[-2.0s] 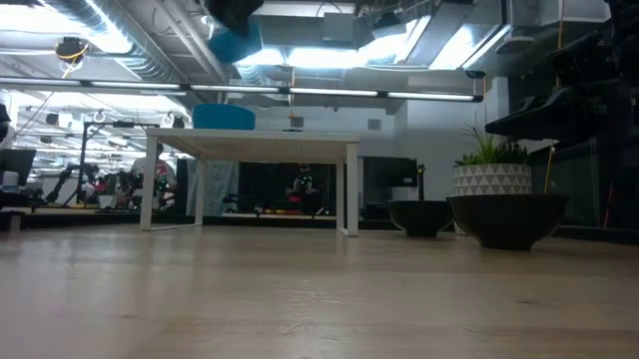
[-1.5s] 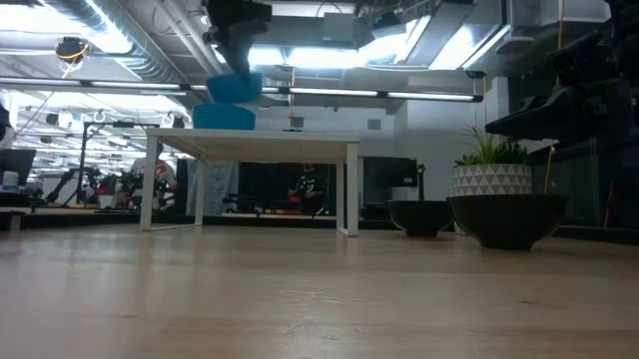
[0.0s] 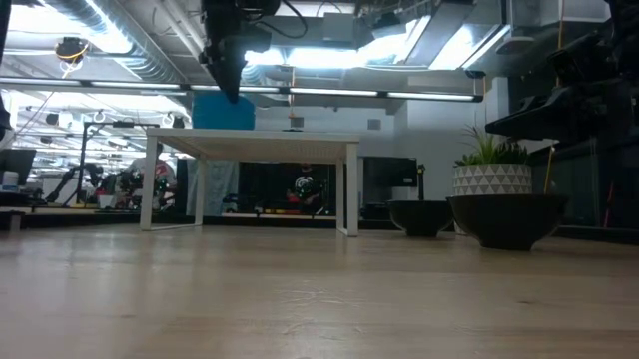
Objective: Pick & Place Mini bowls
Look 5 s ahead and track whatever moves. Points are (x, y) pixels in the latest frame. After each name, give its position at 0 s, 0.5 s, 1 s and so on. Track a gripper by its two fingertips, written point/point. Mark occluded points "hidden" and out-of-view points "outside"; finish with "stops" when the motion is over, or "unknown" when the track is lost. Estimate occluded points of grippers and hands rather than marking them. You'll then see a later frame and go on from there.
robot's left gripper: (233, 103)/(235, 103) (242, 93)/(245, 92) (248, 85)/(249, 85) (249, 28)/(249, 28) outside outside outside outside outside outside outside

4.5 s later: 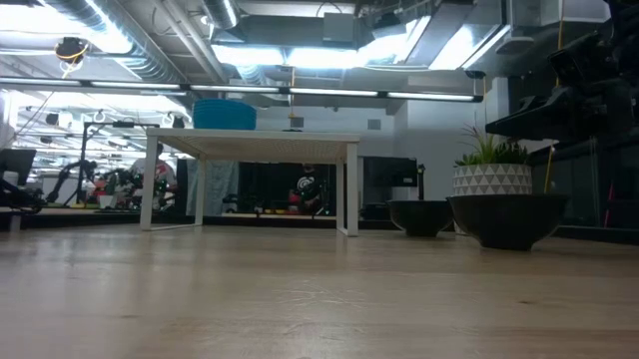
small black bowl: hidden hidden hidden (46, 74) (91, 83) (166, 104) (242, 106) (300, 77) (316, 78) (303, 96) (302, 106)
robot's left gripper: outside outside outside outside (34, 55)/(33, 54) (117, 88)/(116, 88) (202, 94)/(201, 94) (279, 66)/(278, 66) (298, 68)/(297, 68) (284, 91)/(284, 91) (285, 103)/(285, 103)

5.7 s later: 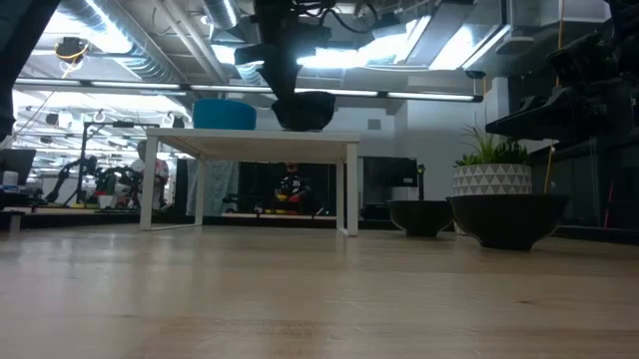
robot's left gripper: (289, 108)/(288, 108) (288, 119)/(288, 119) (284, 119)/(283, 119) (287, 116)/(284, 117) (288, 97)/(283, 100) (280, 59)/(276, 56) (235, 106)/(225, 100) (214, 140)/(206, 137) (188, 146)/(182, 143) (181, 146)/(176, 144) (179, 121)/(174, 119)

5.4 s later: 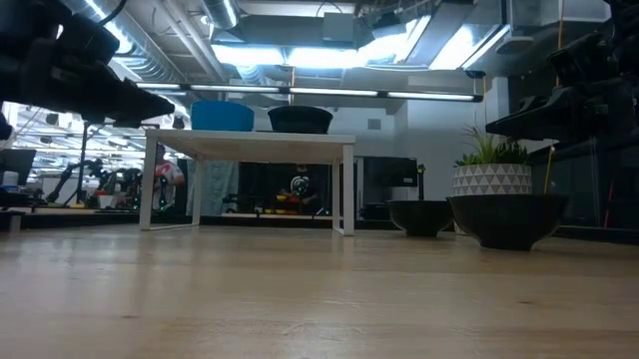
robot's right gripper: (495, 139)/(486, 139) (495, 139)/(486, 139) (495, 139)/(486, 139) (500, 115)/(488, 128) (504, 43)/(489, 67) outside outside/(460, 5) outside/(514, 10) outside outside outside

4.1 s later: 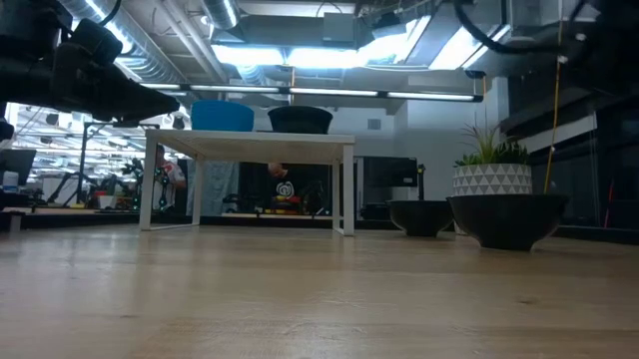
small black bowl: hidden hidden hidden hidden (631, 203) (564, 202) (464, 200) (371, 199) (367, 204) (362, 209) (358, 214)
robot's right gripper: outside outside outside outside outside (487, 119)/(486, 121) (410, 144)/(410, 144) (385, 194)/(385, 194) (376, 176)/(376, 176) (391, 199)/(390, 199) (394, 219)/(388, 213)

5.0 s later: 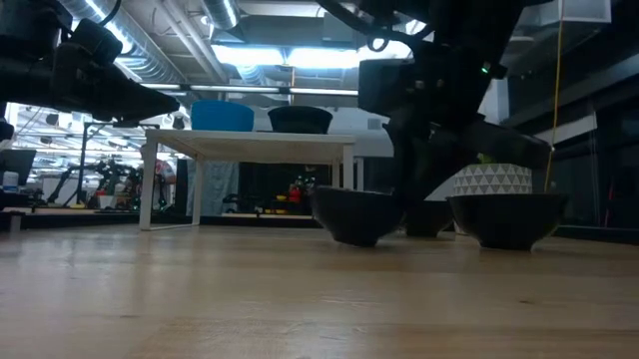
small black bowl: (358, 214) (353, 215) (354, 213) (357, 200) (337, 162) (326, 128) (332, 76) (338, 25) (337, 2) (332, 6) (325, 15)
robot's right gripper: (394, 219)/(389, 214) (381, 217)/(371, 206) (374, 215)/(371, 211) (363, 202)/(362, 202) (342, 148)/(341, 148) (325, 110)/(325, 110) (331, 20)/(331, 21) outside outside outside (331, 14)/(331, 14)

